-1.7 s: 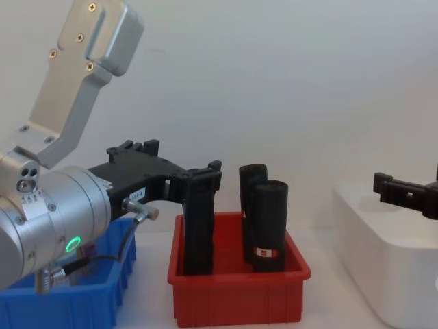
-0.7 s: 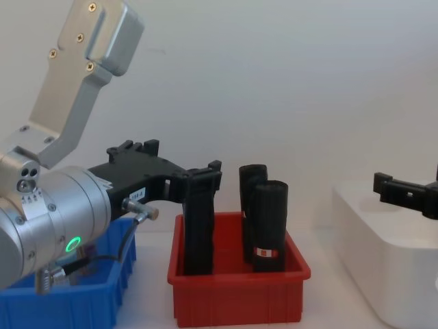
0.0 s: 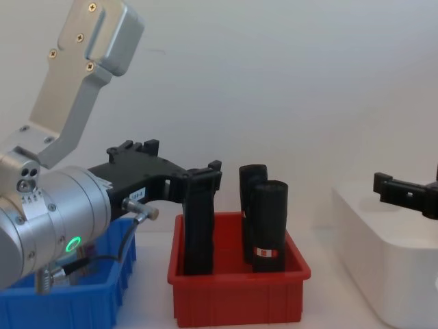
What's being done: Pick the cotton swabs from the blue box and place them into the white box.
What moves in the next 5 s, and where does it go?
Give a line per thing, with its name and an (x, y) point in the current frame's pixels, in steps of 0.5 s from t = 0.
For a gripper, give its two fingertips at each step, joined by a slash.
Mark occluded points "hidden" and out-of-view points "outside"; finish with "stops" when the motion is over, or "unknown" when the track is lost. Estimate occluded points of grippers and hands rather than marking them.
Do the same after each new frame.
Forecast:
clear jar of wooden sticks with light-blue lid: (59, 274) (59, 274) (59, 274) (59, 274) (59, 274) (59, 274) (59, 274) (57, 274) (55, 270) (64, 247) (95, 203)
left gripper: (215, 171)/(153, 149) (194, 168)/(133, 149) (162, 173)/(104, 159) (131, 191)/(75, 182) (112, 209)/(58, 204) (96, 226)/(43, 222) (83, 241)/(34, 237) (78, 251)/(40, 248) (74, 252)/(48, 250) (83, 226)/(57, 224) (114, 179)/(88, 176)

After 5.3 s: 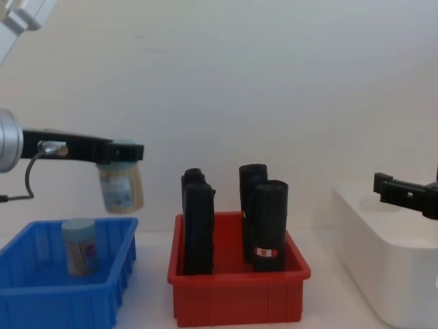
clear jar of wooden sticks with light-blue lid: (120, 177) (170, 154) (215, 145) (235, 142) (241, 141) (244, 140) (244, 140) (245, 140) (245, 140) (245, 139) (243, 137)
left gripper: (140, 153)/(115, 150) (192, 128)/(165, 125) (238, 117)/(211, 113) (260, 113)/(233, 109) (266, 112)/(239, 108) (269, 112)/(242, 107) (270, 111)/(242, 107) (271, 111)/(243, 107) (271, 111)/(243, 107) (272, 111)/(240, 106) (274, 112)/(231, 105)
right gripper: (379, 182)/(437, 172) (379, 182)/(437, 172) (379, 182)/(437, 172) (368, 184)/(427, 173) (340, 188)/(399, 175) (310, 186)/(368, 172) (278, 182)/(336, 166) (245, 177)/(303, 160) (232, 173)/(286, 156) (227, 169)/(276, 153) (227, 166)/(268, 153)

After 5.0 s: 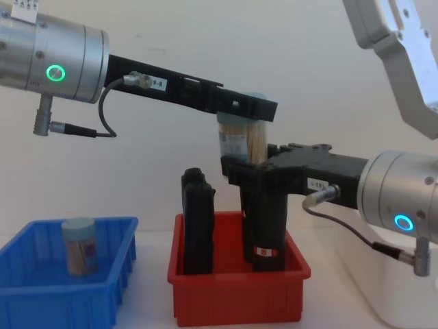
clear jar of wooden sticks with light-blue lid: (243, 137) (270, 138) (316, 139) (362, 150) (410, 168) (437, 178) hidden hidden hidden hidden hidden
left gripper: (274, 112)/(231, 105) (276, 112)/(220, 101) (276, 112)/(219, 100) (276, 112)/(219, 100) (276, 112)/(219, 100) (276, 112)/(219, 100) (276, 112)/(219, 100) (276, 112)/(219, 100) (276, 114)/(219, 101) (268, 133)/(222, 115) (256, 149)/(206, 127)
right gripper: (227, 166)/(268, 153) (253, 166)/(295, 154) (297, 165)/(340, 157) (348, 175)/(380, 168) (402, 192)/(416, 185) (432, 203)/(437, 195) (423, 206)/(437, 196) (421, 199)/(437, 188) (426, 180)/(437, 170) (411, 181)/(437, 171) (387, 182)/(437, 172)

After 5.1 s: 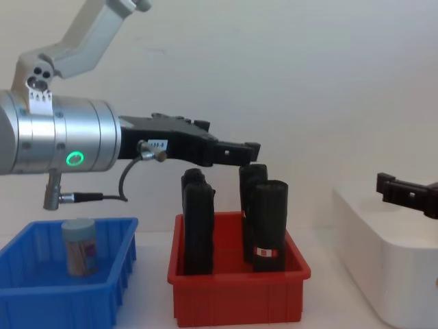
left gripper: (253, 152)/(203, 130) (238, 160)/(184, 137) (224, 167)/(164, 144) (216, 170)/(154, 148) stops
right gripper: (382, 182)/(437, 172) (381, 182)/(437, 172) (380, 182)/(437, 172) (379, 182)/(437, 172) (373, 185)/(433, 174) (352, 195)/(412, 181) (318, 206)/(372, 190) (287, 209)/(336, 193) (266, 212)/(311, 194) (248, 215)/(288, 198) (242, 211)/(272, 199)

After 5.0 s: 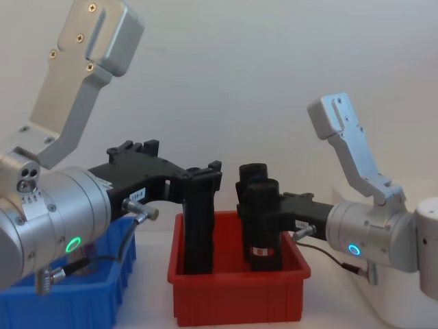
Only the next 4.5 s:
black bag roll with red-and-white label: (264, 234) (269, 209) (300, 171) (364, 140) (417, 135) (421, 183) (412, 240) hidden hidden hidden
right gripper: (242, 211)/(272, 199) (248, 182)/(278, 172) (280, 140)/(312, 133) (342, 107)/(378, 101) (396, 101)/(434, 96) (404, 112)/(437, 106) stops

